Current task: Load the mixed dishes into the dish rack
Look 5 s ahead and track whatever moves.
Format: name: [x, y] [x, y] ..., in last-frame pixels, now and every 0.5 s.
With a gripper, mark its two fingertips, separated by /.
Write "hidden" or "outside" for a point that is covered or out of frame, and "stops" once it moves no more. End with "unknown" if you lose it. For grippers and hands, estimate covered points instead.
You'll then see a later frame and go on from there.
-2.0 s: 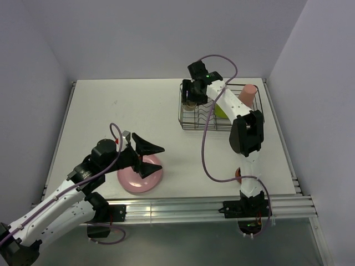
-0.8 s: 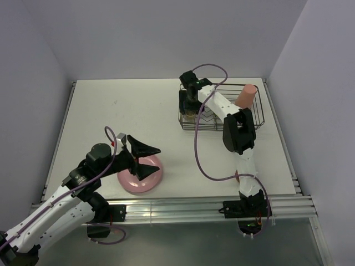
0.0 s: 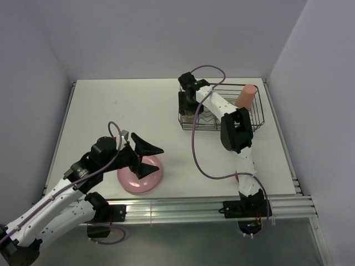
red-orange mug: [245, 174] [245, 174] [245, 174] [245, 174] [245, 174] [245, 174] [244, 174] [243, 172] [234, 170] [214, 154] [196, 138]
robot's left gripper: [158, 167]/[163, 150] [159, 169]/[166, 154] [161, 172]/[169, 157] [185, 165]/[198, 155] [221, 166]/[234, 162] [229, 174]/[241, 170] [229, 177]/[241, 174] [233, 177]/[240, 176] [228, 176]/[228, 175] [205, 152]/[206, 152] [195, 142]/[196, 141]
robot's right gripper: [184, 115]/[196, 114] [183, 115]/[196, 114] [182, 109]/[196, 108] [204, 97]/[220, 100] [238, 114]/[256, 121] [248, 119]/[265, 127] [249, 120]/[266, 128] [249, 121]/[266, 129] [247, 122]/[265, 130] [223, 131]/[239, 135] [200, 127]/[210, 129]

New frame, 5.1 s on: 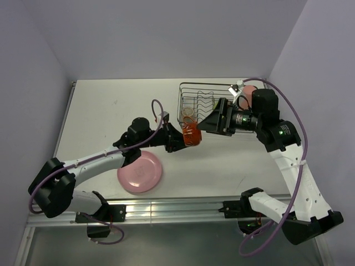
red-orange mug: [191, 134] [189, 128] [190, 129] [192, 131] [193, 132] [193, 133] [198, 125] [207, 112] [226, 101] [237, 97] [242, 109]
robot's left gripper: [194, 142]/[194, 142] [194, 136]/[194, 136] [196, 138]/[196, 137] [197, 139]/[197, 139] [198, 141]/[198, 140] [199, 142]/[199, 141] [198, 151]/[195, 133] [178, 159]/[182, 144] [161, 158]/[174, 150] [147, 165]/[163, 161] [141, 169]/[158, 167]
robot's right gripper: [197, 126]/[206, 130] [194, 125]/[202, 130] [192, 123]/[198, 128] [189, 125]/[195, 130] [186, 131]/[192, 134] [186, 131]/[193, 134] [186, 130]/[193, 133] [197, 110]/[208, 118] [219, 96]/[233, 107] [231, 95]/[247, 103] [237, 107]/[253, 114]

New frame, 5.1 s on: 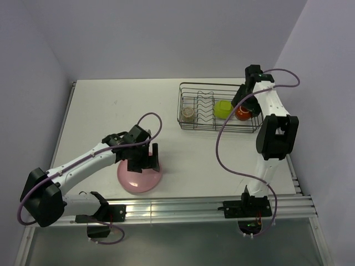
red-orange mug: [243, 112] [242, 115] [242, 117] [242, 118] [242, 119] stops
pink plate: [140, 172] [140, 172] [140, 172] [140, 172] [140, 172] [140, 172] [140, 172] [140, 172] [136, 175] [127, 179] [134, 166]
robot's left gripper: [142, 171]/[159, 170] [143, 174]/[161, 173] [142, 176]/[160, 175] [142, 177]/[160, 176] [140, 181]/[158, 180] [140, 182]/[158, 183] [140, 183]/[159, 183] [139, 184]/[158, 184] [138, 186]/[156, 188] [147, 181]/[147, 181] [157, 161]/[157, 161]
robot's right gripper: [236, 110]/[252, 117] [234, 116]/[249, 122] [235, 116]/[250, 122] [236, 118]/[250, 124] [235, 118]/[250, 124] [235, 118]/[250, 124] [234, 119]/[250, 125] [234, 120]/[250, 126] [237, 111]/[254, 118] [228, 101]/[247, 108] [209, 110]/[228, 115]

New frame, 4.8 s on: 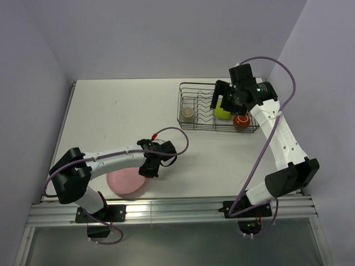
pink plate: [128, 175] [147, 149] [147, 124] [155, 125] [164, 130] [165, 131] [165, 129] [164, 128] [162, 131] [162, 129] hidden
robot's left gripper: [147, 175]/[147, 175] [165, 142]/[165, 142] [153, 116]/[153, 116] [157, 112]/[157, 112] [151, 111]/[151, 111] [153, 111]/[153, 111] [152, 108]/[152, 108] [153, 105]/[153, 105] [153, 106]/[153, 106] [155, 120]/[150, 96] [142, 137]/[137, 115]
robot's right gripper: [212, 108]/[231, 113] [198, 111]/[216, 116] [187, 118]/[205, 120] [181, 123]/[199, 115] [170, 127]/[188, 115] [167, 130]/[184, 116] [162, 132]/[179, 117] [155, 138]/[171, 123] [166, 126]/[170, 123] [169, 123]/[173, 121] [194, 111]/[198, 109]

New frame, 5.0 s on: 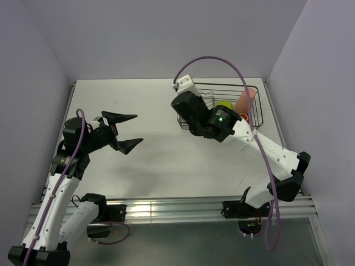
pink plate: hidden [211, 103] [212, 104] [212, 105] [211, 107] [210, 109] [209, 110] stops
robot's left gripper: [142, 138]/[136, 116] [141, 144]/[138, 122] [141, 150]/[139, 128] [143, 151]/[141, 129] [144, 150]/[142, 128] [144, 148]/[142, 127] [144, 148]/[142, 126] [143, 147]/[142, 126] [143, 147]/[142, 126] [143, 147]/[142, 125] [145, 148]/[148, 128]
robot's right gripper: [197, 109]/[201, 107] [218, 91]/[221, 88] [218, 95]/[219, 92] [211, 98]/[211, 95] [212, 100]/[212, 97] [212, 102]/[212, 99] [210, 104]/[210, 101] [208, 107]/[210, 99] [206, 104]/[213, 86] [197, 98]/[212, 82] [203, 118]/[223, 115]

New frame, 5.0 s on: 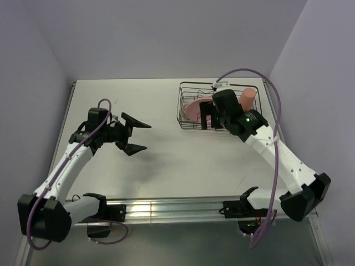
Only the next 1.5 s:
robot's left gripper: [146, 147]/[150, 127] [162, 139]/[175, 125] [164, 150]/[176, 142] [159, 163]/[163, 162]
robot's right gripper: [204, 121]/[225, 118] [215, 132]/[236, 135] [214, 143]/[232, 145] [205, 152]/[217, 153]

